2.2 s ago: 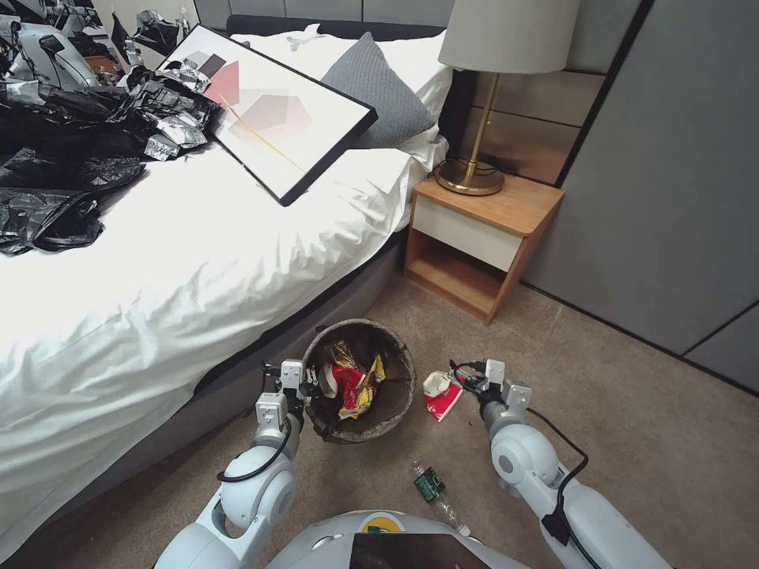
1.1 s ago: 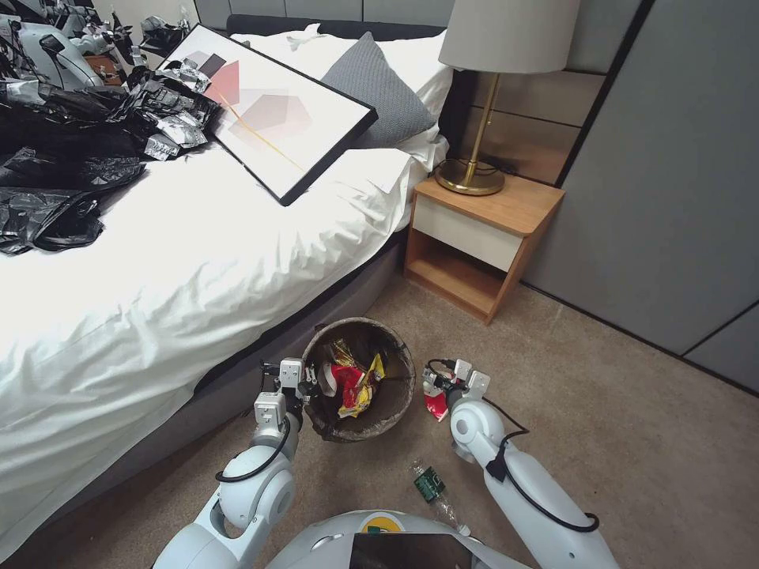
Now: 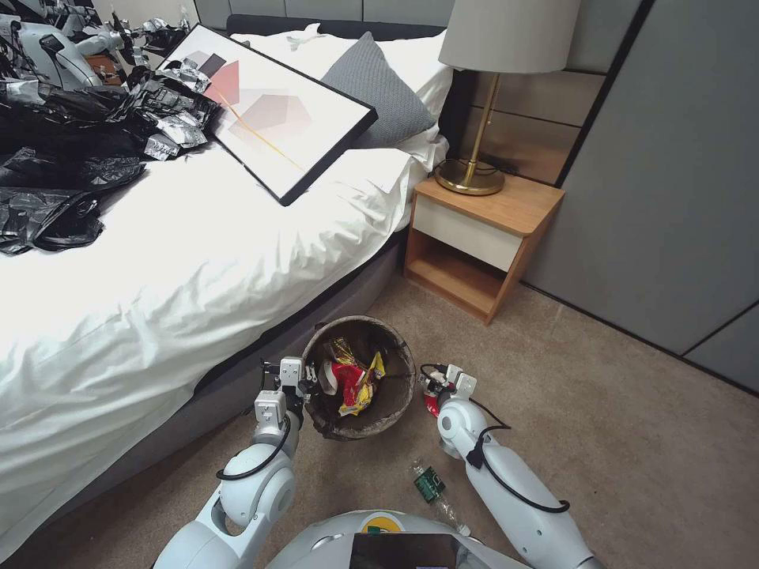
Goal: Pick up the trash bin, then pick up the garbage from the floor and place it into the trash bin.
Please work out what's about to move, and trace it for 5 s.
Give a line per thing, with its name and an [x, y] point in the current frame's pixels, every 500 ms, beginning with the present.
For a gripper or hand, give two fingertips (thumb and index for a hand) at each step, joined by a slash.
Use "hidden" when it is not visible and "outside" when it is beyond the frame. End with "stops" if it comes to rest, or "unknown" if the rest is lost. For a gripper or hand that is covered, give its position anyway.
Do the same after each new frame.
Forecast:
crushed red and white paper cup: [442, 395] [442, 395] [444, 395] [446, 391] [451, 377] [451, 341] [447, 294] [435, 262] [389, 296] [364, 339] [360, 359]
robot's right gripper: [455, 383]/[425, 370] [452, 388]/[423, 375] [449, 391]/[428, 382] [440, 387]/[436, 385] [441, 381]/[440, 381] [464, 327]/[464, 327] [485, 283]/[485, 283] [438, 267]/[438, 267] [383, 310]/[382, 310] [360, 355]/[360, 356] [358, 368]/[358, 369]

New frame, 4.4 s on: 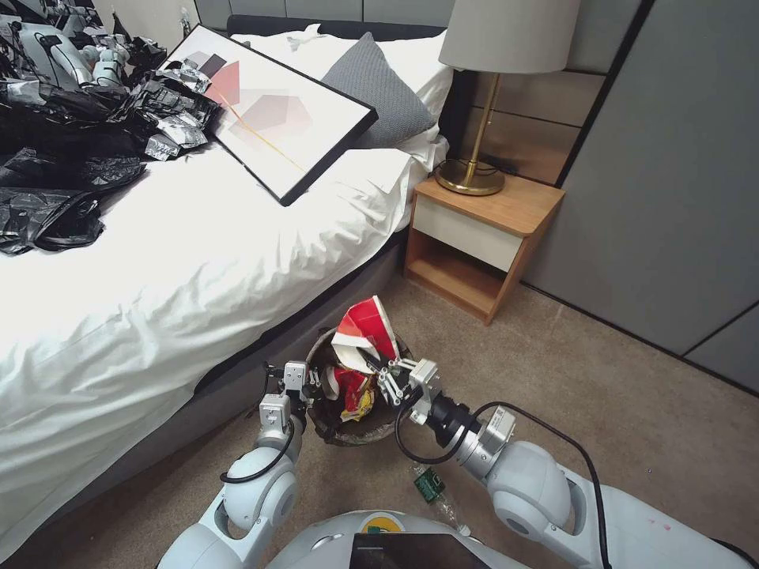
crushed red and white paper cup: [365, 335] [361, 355] [357, 375] [346, 382] [347, 384] [345, 382] [344, 381] [344, 383] [346, 386] [348, 389] [350, 392]
clear plastic bottle with green label: [438, 495] [438, 495] [438, 495] [438, 495] [438, 495] [438, 495] [438, 495] [438, 495] [457, 509] [476, 523] [496, 537]
robot's right gripper: [362, 349]/[362, 349] [358, 368]/[358, 368] [365, 363]/[356, 372] [379, 349]/[347, 375] [465, 273]/[417, 284] [544, 292]/[490, 293] [547, 326]/[495, 321] [540, 327]/[489, 322] [532, 324]/[481, 319] stops

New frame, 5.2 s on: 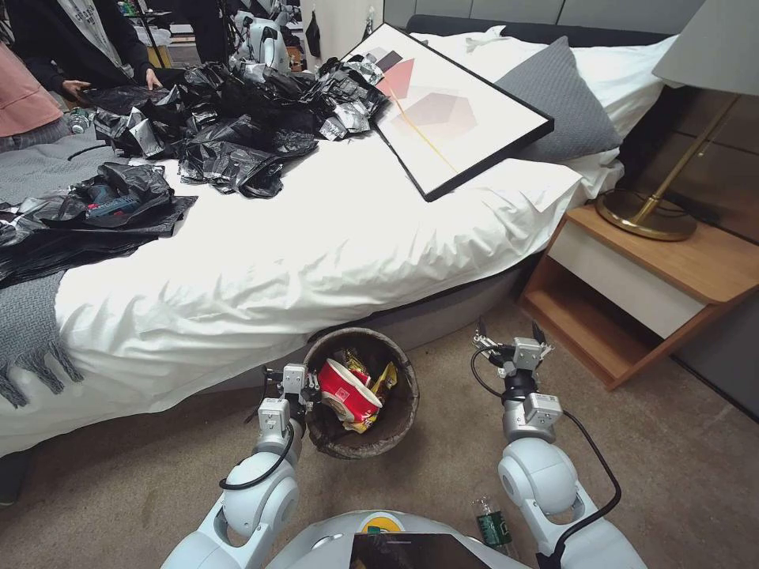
clear plastic bottle with green label: [497, 538] [497, 538] [497, 536] [495, 519] [492, 503] [488, 485] [483, 468] [479, 455] [477, 445] [475, 436] [474, 434]
human hand on the left: [89, 85]/[85, 97] [109, 96]/[102, 107] [96, 76]/[97, 84] [131, 34]/[135, 39] [159, 8]/[165, 11] [160, 48]/[166, 54] [159, 78]/[166, 88] [149, 69]/[161, 86] [136, 77]/[141, 90] [122, 85]/[121, 94] [140, 88]/[137, 97]
human hand on the right: [149, 87]/[159, 87] [157, 85]/[165, 88] [151, 70]/[158, 70] outside outside outside [193, 68]/[201, 74] [170, 67]/[181, 72] [170, 72]/[181, 78] [171, 77]/[181, 83] [167, 84]/[178, 88]
robot's right gripper: [533, 321]/[483, 315] [537, 321]/[487, 314] [540, 322]/[490, 314] [539, 322]/[489, 314] [539, 321]/[489, 314] [539, 321]/[489, 313] [538, 322]/[488, 314] [537, 323]/[487, 315] [536, 323]/[486, 315] [536, 325]/[486, 317] [532, 335]/[486, 335]

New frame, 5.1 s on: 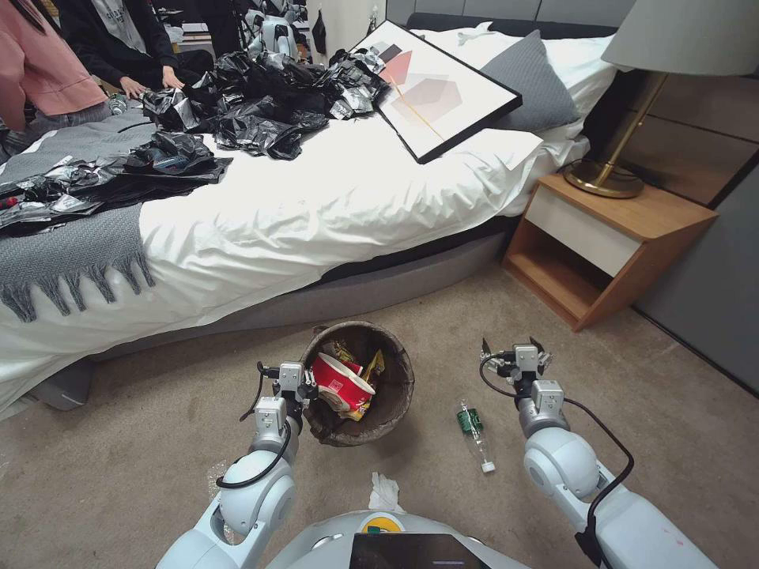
clear plastic bottle with green label: [474, 434] [474, 434] [474, 434] [474, 434] [474, 434] [474, 434] [472, 433] [479, 411] [467, 335] [437, 306] [392, 335]
human hand on the left: [145, 88]/[142, 97] [136, 77]/[137, 88] [127, 67]/[132, 79] [135, 85]/[136, 97] [142, 86]/[141, 97] [144, 76]/[148, 85] [146, 80]/[151, 90] [156, 53]/[170, 72] [143, 62]/[147, 70] [110, 75]/[114, 82] [114, 77]/[117, 85]
human hand on the right: [166, 85]/[177, 89] [170, 70]/[178, 77] [174, 55]/[180, 65] [187, 73]/[194, 78] [176, 80]/[189, 83] [201, 72]/[210, 74] [211, 55]/[220, 59] [185, 44]/[196, 52] [166, 63]/[173, 69] [159, 70]/[164, 76] [167, 72]/[172, 78]
robot's right gripper: [528, 339]/[483, 340] [507, 364]/[468, 369] [487, 387]/[452, 397] [483, 399]/[450, 411] [480, 404]/[447, 415] [478, 409]/[447, 418] [473, 420]/[459, 424] [478, 403]/[467, 405] [470, 305]/[458, 306] [426, 271]/[413, 275] [393, 289]/[380, 296]

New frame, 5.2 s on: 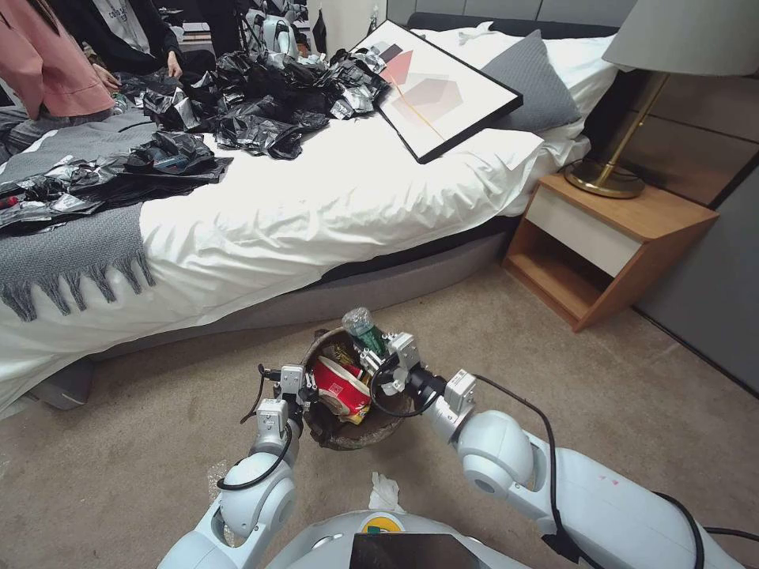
clear plastic bottle with green label: [374, 346] [368, 362] [362, 378] [359, 382] stops
human hand on the left: [115, 78]/[119, 87] [117, 79]/[121, 87] [119, 80]/[123, 87] [121, 81]/[125, 87] [124, 81]/[127, 88] [126, 81]/[129, 89] [129, 78]/[133, 87] [171, 72]/[176, 80] [240, 73]/[244, 81] [283, 74]/[287, 82] [283, 75]/[288, 83]
human hand on the right: [170, 72]/[176, 78] [191, 64]/[198, 69] [212, 56]/[220, 60] [203, 61]/[211, 65] [187, 69]/[194, 74] [171, 77]/[178, 83] [170, 80]/[179, 86] [189, 79]/[198, 84] [243, 77]/[250, 83] [289, 78]/[293, 85] [290, 79]/[295, 85]
robot's right gripper: [381, 297]/[369, 305] [359, 337]/[347, 345] [376, 332]/[345, 355] [398, 287]/[356, 311] [482, 252]/[433, 261] [528, 287]/[477, 289] [519, 315]/[471, 314] stops

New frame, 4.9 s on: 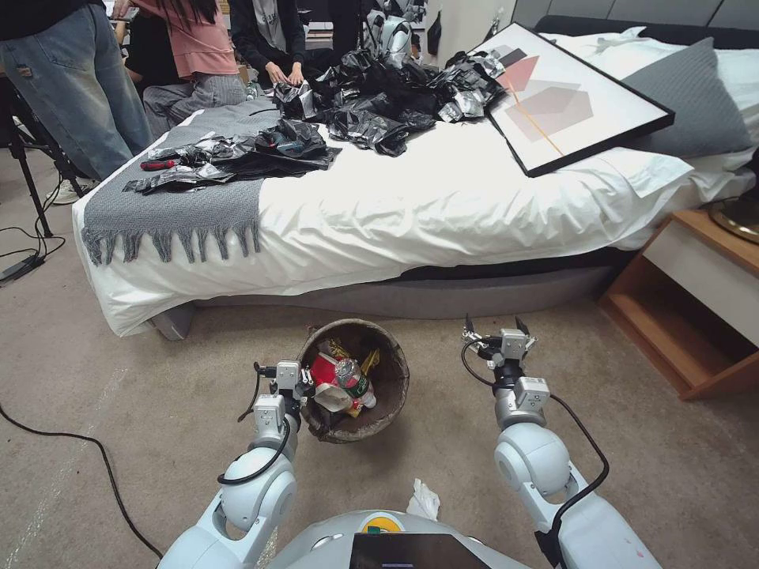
dark round trash bin: [352, 380] [352, 380] [353, 380] [353, 380] [352, 379] [352, 380] [353, 380] [348, 378] [340, 376] stops
crushed red and white paper cup: [333, 382] [333, 381] [333, 381] [333, 381] [333, 380] [333, 381] [333, 381] [328, 378] [321, 376] stops
clear plastic bottle with green label: [355, 382] [355, 381] [355, 381] [354, 381] [353, 380] [354, 381] [354, 381] [349, 378] [341, 376] stops
human hand on the left: [282, 75]/[287, 83] [284, 74]/[290, 82] [284, 73]/[287, 81] [276, 64]/[276, 73] [268, 56]/[266, 66] [273, 60]/[272, 69] [285, 64]/[286, 73] stops
robot's left gripper: [308, 353]/[308, 353] [308, 352]/[309, 352] [309, 353]/[309, 353] [308, 353]/[308, 353] [308, 352]/[308, 352] [308, 352]/[309, 352] [308, 353]/[309, 353] [303, 349]/[303, 349] [294, 349]/[295, 349] stops
robot's right gripper: [516, 316]/[469, 313] [515, 317]/[468, 313] [514, 317]/[468, 313] [512, 320]/[466, 316] [510, 323]/[464, 319] [508, 324]/[462, 320] [508, 324]/[462, 320] [509, 320]/[464, 318] [493, 329]/[454, 336] [472, 344]/[439, 361] [438, 381]/[410, 405]

